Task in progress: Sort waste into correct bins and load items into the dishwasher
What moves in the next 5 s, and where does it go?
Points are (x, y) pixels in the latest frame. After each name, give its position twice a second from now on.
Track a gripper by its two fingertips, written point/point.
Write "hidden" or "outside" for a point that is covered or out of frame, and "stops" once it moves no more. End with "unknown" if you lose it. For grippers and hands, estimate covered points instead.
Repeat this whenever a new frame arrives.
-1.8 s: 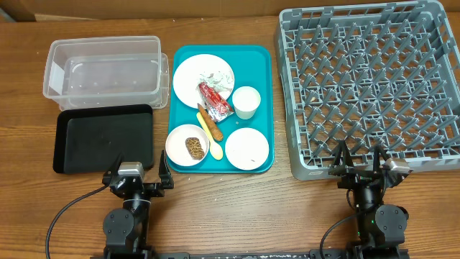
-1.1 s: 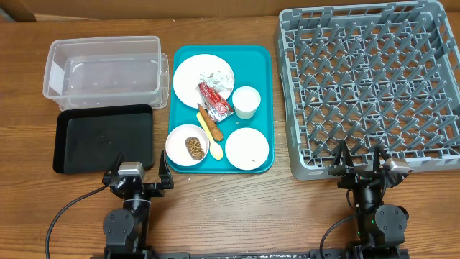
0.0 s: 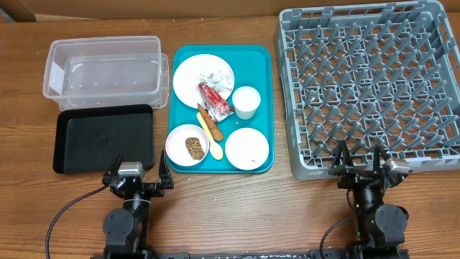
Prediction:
red foil wrapper: (216, 101) (216, 101) (216, 101) (216, 101) (216, 101) (216, 101) (216, 101) (216, 101) (214, 100) (208, 95) (202, 90)
crumpled white napkin: (215, 81) (215, 81) (215, 81) (215, 81) (215, 81) (215, 81) (215, 81) (215, 81) (215, 79) (215, 69) (214, 59)
robot's left gripper: (124, 153)/(162, 152) (124, 153)/(162, 152) (124, 153)/(162, 152) (124, 153)/(162, 151) (131, 147)/(171, 151) (123, 107)/(167, 116) (150, 58)/(190, 67) (184, 50)/(218, 59) (195, 77)/(225, 80) (206, 85)/(220, 87) (206, 69)/(206, 69)
robot's right gripper: (342, 142)/(376, 146) (342, 142)/(376, 146) (342, 142)/(376, 146) (343, 141)/(377, 146) (331, 145)/(366, 143) (349, 152)/(392, 145) (342, 128)/(385, 126) (319, 114)/(357, 116) (318, 116)/(354, 118) stops

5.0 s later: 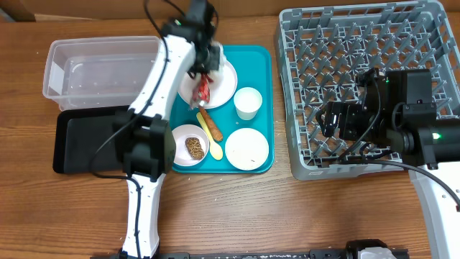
red foil wrapper: (202, 90) (149, 63) (125, 66) (131, 79) (134, 86) stops
crumpled white napkin: (214, 59) (155, 22) (105, 75) (105, 78) stops
white cup: (248, 103) (248, 103) (248, 103) (248, 103) (248, 103) (246, 104) (243, 94) (245, 65) (249, 56) (260, 53) (271, 54)
robot's left gripper: (206, 69)/(206, 69) (142, 37)/(142, 37) (106, 64)/(106, 64) (100, 65)/(111, 35) (183, 43)/(206, 43) (227, 96)/(244, 103) (236, 97)/(236, 97) (236, 69)/(236, 69) (244, 60)/(245, 60) (251, 55)/(251, 55) (270, 64)/(270, 64)
robot's right gripper: (318, 118)/(354, 120) (318, 118)/(354, 120) (319, 119)/(354, 122) (318, 120)/(354, 123) (318, 121)/(354, 123) (318, 121)/(354, 123) (315, 112)/(349, 113) (294, 96)/(320, 92) (292, 90)/(315, 82) (278, 65)/(292, 53) (277, 56)/(285, 43)

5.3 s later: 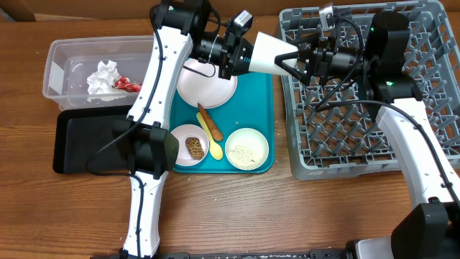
white cup: (273, 55) (272, 51) (341, 51) (346, 115) (343, 144) (342, 150) stops
carrot: (211, 123) (211, 123) (211, 123) (211, 123) (211, 123) (211, 123) (211, 123) (211, 123) (212, 123) (215, 115) (152, 98)
robot's left gripper: (270, 63)/(270, 63) (270, 62)/(270, 60) (269, 63)/(271, 58) (230, 71)/(237, 71) (218, 72)/(228, 72) (208, 51)/(225, 52) (206, 101)/(220, 99) (205, 120)/(223, 116) (204, 122)/(217, 118) (211, 122)/(213, 122) (156, 77)/(160, 76)
robot's right gripper: (276, 61)/(283, 47) (273, 62)/(277, 51) (357, 45)/(360, 47) (332, 121)/(355, 129) (332, 137)/(361, 147) (330, 107)/(368, 120) (326, 106)/(363, 117) stops

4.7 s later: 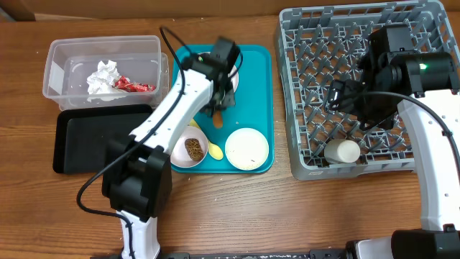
carrot: (216, 108) (109, 91) (105, 145) (115, 150) stops
pale pink bowl: (186, 147) (186, 147) (186, 147) (186, 147) (186, 147) (190, 145) (187, 137) (148, 127) (108, 117) (119, 106) (142, 94)
brown food scrap: (194, 150) (194, 150) (194, 150) (194, 150) (194, 150) (198, 148) (195, 142) hidden hidden hidden (119, 122)
robot's left gripper: (214, 105)/(217, 104) (109, 86)/(113, 84) (97, 145)/(98, 142) (106, 141)/(119, 123) (195, 114)/(216, 115) (205, 139)/(215, 139) (208, 140)/(208, 140) (180, 121)/(180, 121) (108, 104)/(108, 104) (104, 100)/(104, 100) (146, 93)/(146, 93)

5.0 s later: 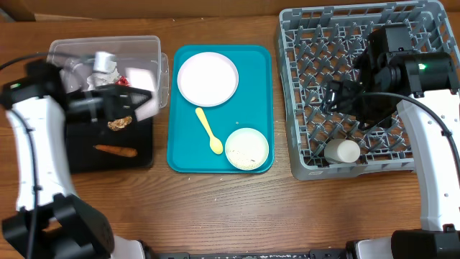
pale pink bowl: (142, 94) (178, 133) (187, 142) stops
white bowl: (247, 149) (247, 149) (247, 149) (247, 149) (249, 149) (250, 150) (246, 142) (208, 129) (121, 119) (103, 119) (93, 115)
white rice: (244, 155) (244, 155) (244, 155) (244, 155) (246, 155) hidden hidden hidden (115, 125) (97, 138) (85, 144)
robot's left gripper: (146, 93)/(146, 93) (207, 145)/(207, 145) (200, 130)/(217, 135) (253, 146)/(264, 157) (245, 158)/(254, 167) (258, 157)/(271, 176) (258, 163)/(258, 163) (226, 121)/(226, 122) (137, 108)/(138, 108) (98, 107)/(98, 106) (92, 105)/(92, 105)

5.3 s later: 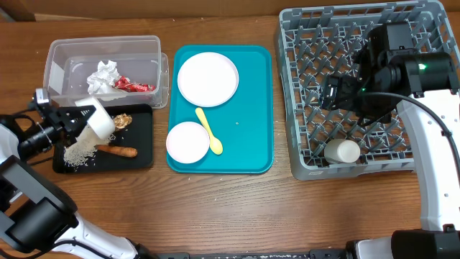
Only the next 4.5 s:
white bowl: (96, 118) (94, 114) (105, 108) (176, 107) (230, 110) (236, 120) (241, 127) (241, 127) (248, 111) (287, 43)
robot's left gripper: (95, 108)/(95, 108) (92, 104)/(92, 104) (94, 100)/(94, 100) (142, 77)/(142, 77) (257, 135)/(257, 135) (243, 115)/(258, 122) (180, 67)/(207, 64) (164, 59)/(192, 53) (157, 58)/(192, 50) (157, 58)/(192, 50)
robot's right gripper: (320, 103)/(359, 111) (321, 106)/(359, 114) (321, 106)/(360, 114) (323, 109)/(363, 116) (323, 109)/(363, 116) (319, 101)/(357, 108) (244, 116)/(271, 118) (252, 131)/(265, 134) (262, 128)/(263, 128) (352, 35)/(352, 35)

